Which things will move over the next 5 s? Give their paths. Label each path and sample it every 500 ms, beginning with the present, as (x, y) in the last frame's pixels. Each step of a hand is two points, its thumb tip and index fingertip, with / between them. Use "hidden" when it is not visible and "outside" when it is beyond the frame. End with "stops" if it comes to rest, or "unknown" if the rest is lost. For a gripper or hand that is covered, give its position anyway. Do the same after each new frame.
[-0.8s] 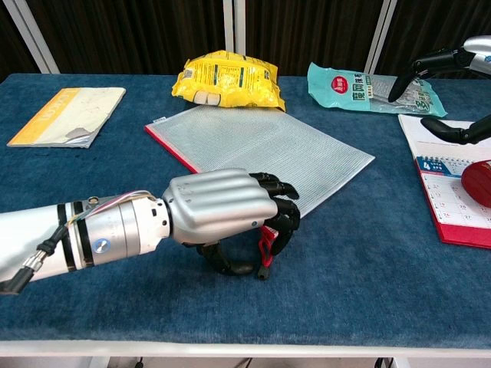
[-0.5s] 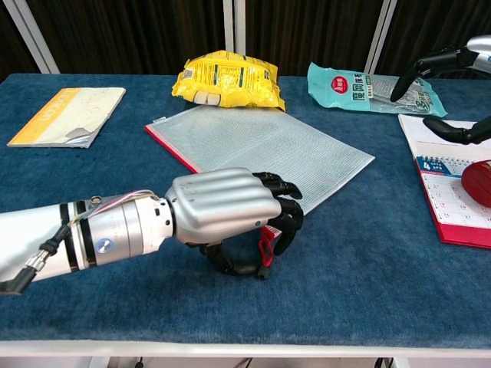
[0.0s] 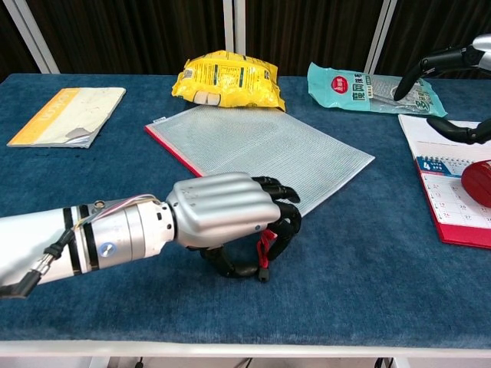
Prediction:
mesh pouch with red zipper: (259, 156) (258, 155) (255, 147) (254, 133) (255, 116) (256, 104) (256, 102) (255, 103) (253, 108) (257, 101) (261, 96)
left robot hand: (256, 269)/(269, 258) (255, 260)/(261, 258) (252, 229)/(257, 230) (241, 134)/(247, 132) (243, 65)/(249, 61) (247, 37)/(253, 33) (242, 32)/(249, 28) (232, 30)/(239, 25) (218, 35)/(224, 31) (202, 57)/(210, 56) (190, 78)/(199, 78)
right robot hand: (428, 120)/(396, 100) (426, 121)/(394, 100) (435, 109)/(399, 91) (388, 124)/(353, 97) (338, 104)/(309, 83) (291, 89)/(272, 70) (265, 78)/(253, 67) (257, 85)/(249, 69) (250, 92)/(249, 75) (255, 83)/(256, 69) (263, 79)/(266, 66)

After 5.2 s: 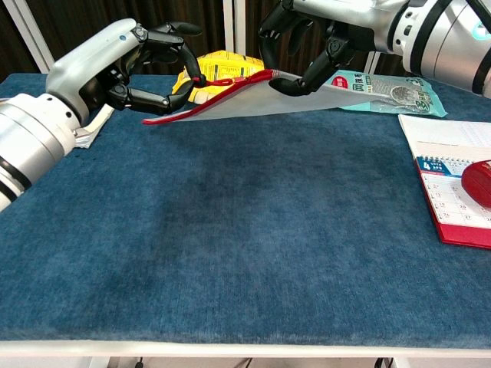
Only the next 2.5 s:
mesh pouch with red zipper: (265, 97) (275, 101) (307, 140) (303, 155) (292, 172) (282, 188)
left robot hand: (191, 84)/(199, 82) (183, 100)/(191, 100) (151, 125)/(157, 123) (134, 136)/(139, 135) (119, 135)/(127, 118) (110, 132)/(123, 90)
right robot hand: (270, 83)/(272, 70) (282, 83)/(284, 68) (329, 105)/(328, 90) (349, 140)/(350, 127) (340, 189)/(313, 144) (328, 241)/(259, 149)

